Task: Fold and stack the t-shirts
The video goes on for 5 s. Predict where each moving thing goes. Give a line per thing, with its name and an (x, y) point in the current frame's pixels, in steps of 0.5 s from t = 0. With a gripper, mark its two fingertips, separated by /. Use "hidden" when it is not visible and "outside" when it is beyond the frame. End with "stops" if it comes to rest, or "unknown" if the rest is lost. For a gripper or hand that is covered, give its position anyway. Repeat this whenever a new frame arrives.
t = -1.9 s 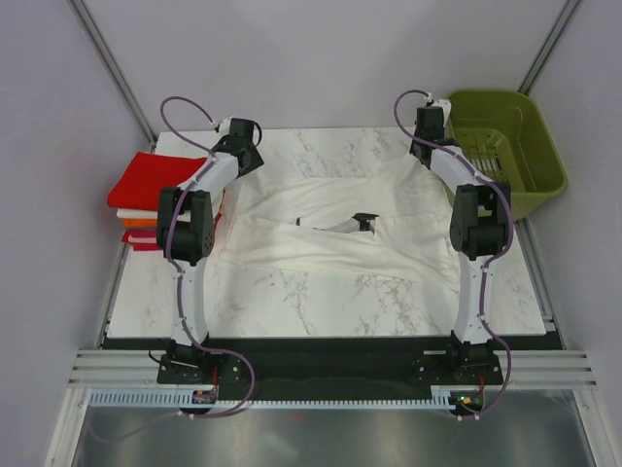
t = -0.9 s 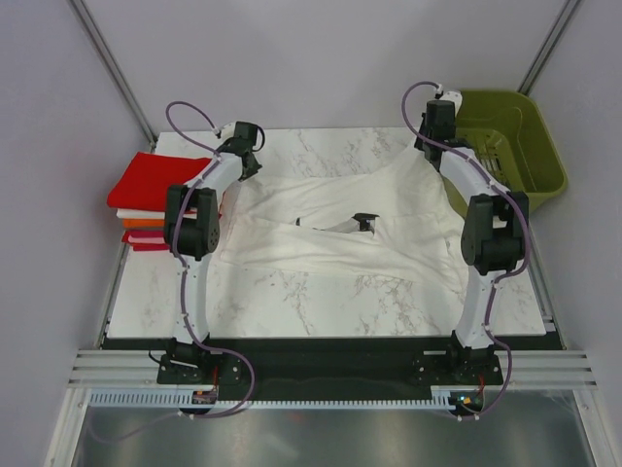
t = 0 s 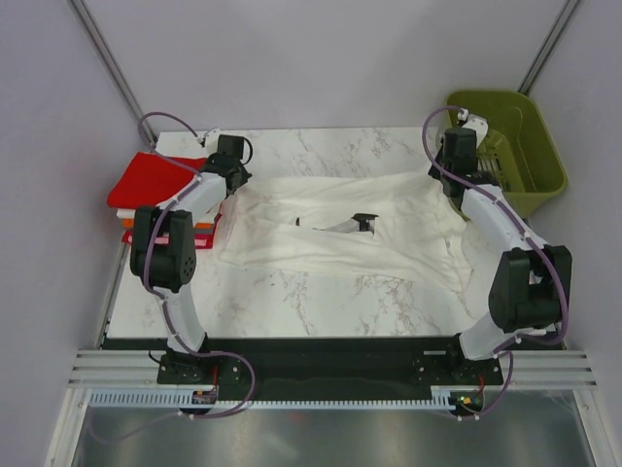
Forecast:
white t-shirt: (348, 227) (348, 233) (346, 239) stops
robot's left gripper: (238, 179)/(238, 179) (239, 186)/(239, 186) (237, 193)/(237, 193) (236, 206)/(236, 206) (228, 211)/(242, 201) (255, 192)/(269, 185) (296, 209)/(308, 206) (298, 214)/(310, 211) (328, 210)/(341, 209) (343, 214)/(356, 213) (333, 210)/(346, 209)
robot's right gripper: (441, 166)/(441, 166) (442, 187)/(442, 187) (440, 206)/(440, 206) (441, 237)/(441, 237) (432, 241)/(445, 248) (399, 225)/(412, 229) (383, 227)/(394, 231) (377, 248)/(386, 251) (404, 222)/(412, 225) (420, 266)/(424, 268) (420, 270)/(422, 271)

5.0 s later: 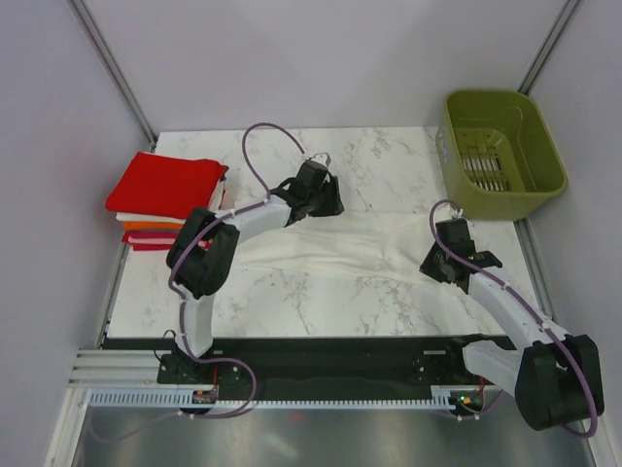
white t-shirt: (346, 242) (346, 242) (346, 241) (337, 230) (347, 232) (356, 234) (352, 236) (353, 235) (353, 234) (353, 234) (347, 226)
robot's left gripper: (330, 209)/(343, 209) (283, 191)/(283, 191) (263, 211)/(263, 211) (256, 228)/(256, 228) (275, 273)/(275, 273) (315, 312)/(315, 312) (322, 267)/(323, 267) (307, 215)/(325, 208) (319, 203)/(333, 197) (323, 205)/(327, 202) (312, 192)/(312, 192)
robot's right gripper: (421, 269)/(423, 270) (422, 249)/(422, 249) (416, 244)/(416, 244) (404, 204)/(404, 204) (384, 170)/(384, 170) (366, 167)/(366, 167) (348, 164)/(361, 168) (377, 141)/(394, 147) (390, 167)/(406, 174) (391, 172)/(394, 173) (381, 161)/(382, 161)

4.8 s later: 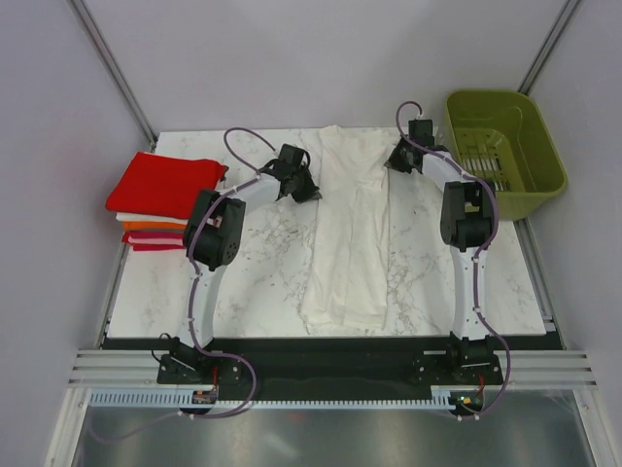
white t-shirt: (350, 230) (340, 220) stops
robot's left gripper: (320, 197)/(320, 197) (307, 192)/(312, 189) (298, 194)/(308, 189) (355, 243)/(365, 243) (360, 288)/(370, 288) (366, 305)/(375, 307) (360, 288)/(373, 290) (293, 290)/(314, 287) (290, 303)/(306, 300) (303, 303)/(307, 302) (304, 310)/(304, 310)
robot's right gripper: (387, 165)/(387, 165) (369, 152)/(380, 159) (374, 157)/(377, 159) (371, 180)/(371, 180) (371, 180)/(371, 180) (371, 180)/(371, 180) (367, 175)/(372, 179) (333, 185)/(338, 186) (316, 199)/(316, 199) (311, 202)/(311, 202) (309, 199)/(309, 199)

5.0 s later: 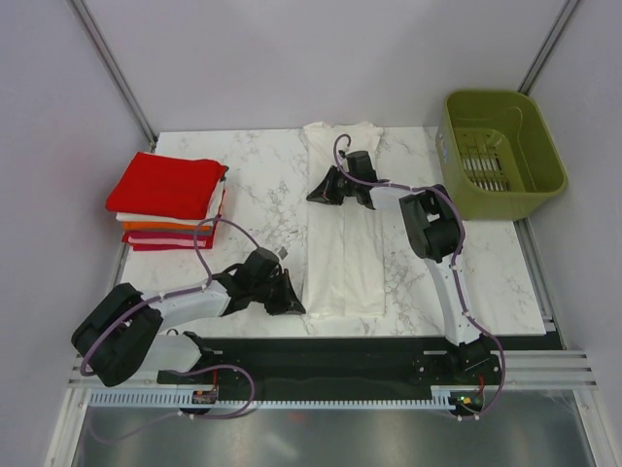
white t-shirt: (344, 221) (344, 227) (343, 227) (343, 227) (343, 227) (343, 227) (343, 227) (343, 227) (342, 200) (343, 190) (342, 186)
robot's left gripper: (304, 311)/(304, 311) (295, 324)/(307, 319) (295, 301)/(311, 297) (295, 302)/(309, 299) (300, 311)/(310, 310) (300, 314)/(311, 312) (299, 315)/(312, 313) (309, 315)/(309, 315) (315, 248)/(315, 248) (312, 203)/(312, 203) (312, 189)/(312, 189)
robot's right gripper: (309, 199)/(309, 199) (304, 196)/(305, 196) (315, 188)/(323, 191) (374, 275)/(388, 277) (380, 313)/(392, 316) (375, 316)/(382, 318) (379, 319)/(379, 319) (379, 316)/(379, 316) (373, 249)/(373, 249) (378, 202)/(378, 202) (376, 190)/(376, 190)

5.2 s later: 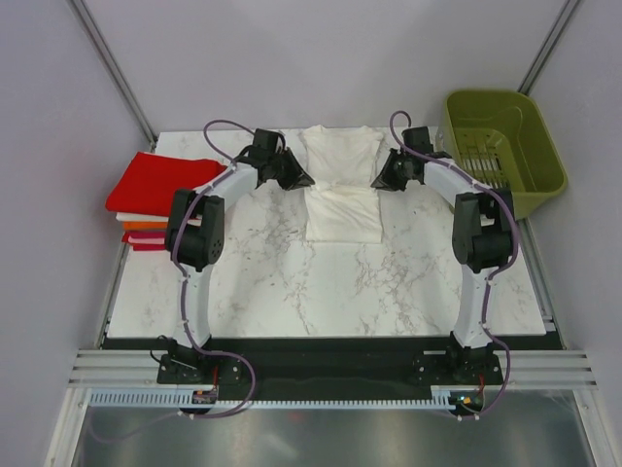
white t-shirt: (342, 184) (342, 184) (342, 184) (342, 184) (342, 184) (342, 185) (342, 193) (341, 211) (343, 216) (342, 210) (340, 202)
robot's left gripper: (313, 183)/(313, 183) (294, 204)/(314, 193) (303, 225)/(316, 220) (306, 232)/(314, 230) (303, 239)/(312, 236) (310, 237)/(310, 237) (301, 248)/(301, 248) (302, 259)/(302, 259) (301, 243)/(301, 243) (299, 201)/(299, 201) (298, 171)/(298, 171)
robot's right gripper: (374, 185)/(375, 186) (377, 206)/(389, 213) (373, 231)/(381, 234) (378, 238)/(378, 238) (378, 238)/(378, 238) (377, 235)/(377, 235) (386, 247)/(386, 247) (389, 254)/(389, 254) (393, 226)/(393, 226) (386, 192)/(386, 192) (380, 167)/(380, 167)

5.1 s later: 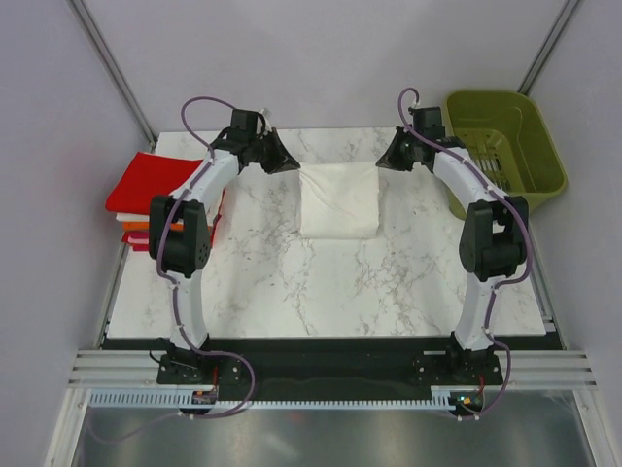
white t-shirt: (339, 200) (339, 198) (338, 197) (338, 196) (338, 195) (337, 188) (319, 167) (245, 152) (168, 166) (146, 183) (146, 182)
robot's left gripper: (299, 166)/(299, 166) (300, 160)/(312, 150) (295, 185)/(309, 175) (296, 183)/(311, 174) (302, 176)/(310, 170) (308, 174)/(308, 174) (293, 137)/(293, 137) (187, 118)/(187, 118) (97, 143)/(97, 143) (96, 151)/(96, 151) (100, 143)/(100, 143)
robot's right gripper: (379, 164)/(379, 164) (374, 158)/(389, 167) (376, 176)/(392, 186) (369, 177)/(382, 188) (371, 176)/(378, 182) (370, 177)/(370, 177) (364, 131)/(364, 131) (287, 130)/(287, 130) (192, 171)/(192, 171) (186, 176)/(186, 176) (189, 165)/(189, 165)

